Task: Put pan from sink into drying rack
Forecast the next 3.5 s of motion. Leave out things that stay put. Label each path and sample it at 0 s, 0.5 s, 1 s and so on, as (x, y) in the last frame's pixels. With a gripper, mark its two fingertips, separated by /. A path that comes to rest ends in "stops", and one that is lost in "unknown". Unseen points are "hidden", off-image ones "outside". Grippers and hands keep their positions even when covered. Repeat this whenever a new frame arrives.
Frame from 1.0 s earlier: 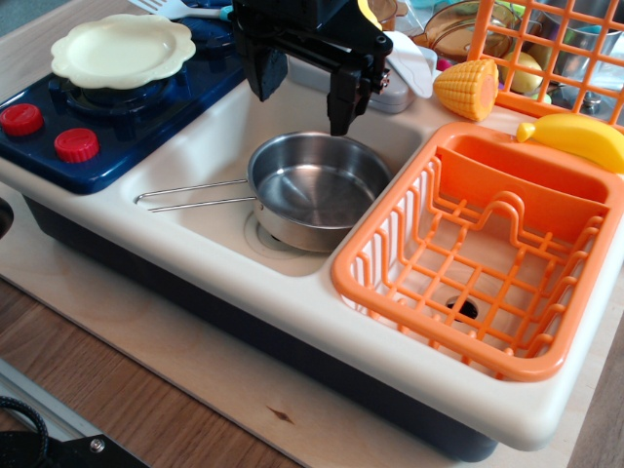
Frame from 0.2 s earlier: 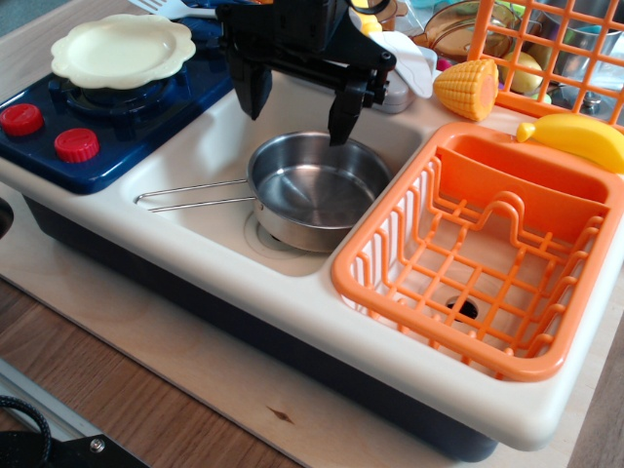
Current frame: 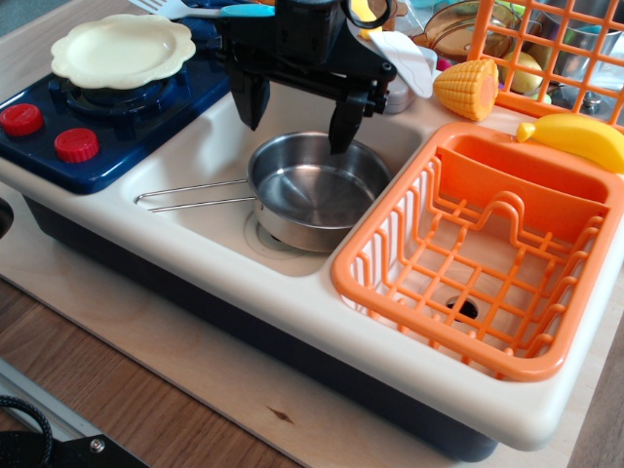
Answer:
steel pan with wire handle: (311, 192) (311, 192) (311, 192) (312, 192) (308, 184) (303, 135) (297, 90) (409, 139)
black robot gripper: (253, 130)/(337, 153) (236, 161)/(318, 181) (218, 177)/(297, 193) (240, 190)/(275, 194) (244, 178)/(261, 181) (235, 105)/(253, 109) (224, 47)/(245, 55) (321, 110)/(340, 115)

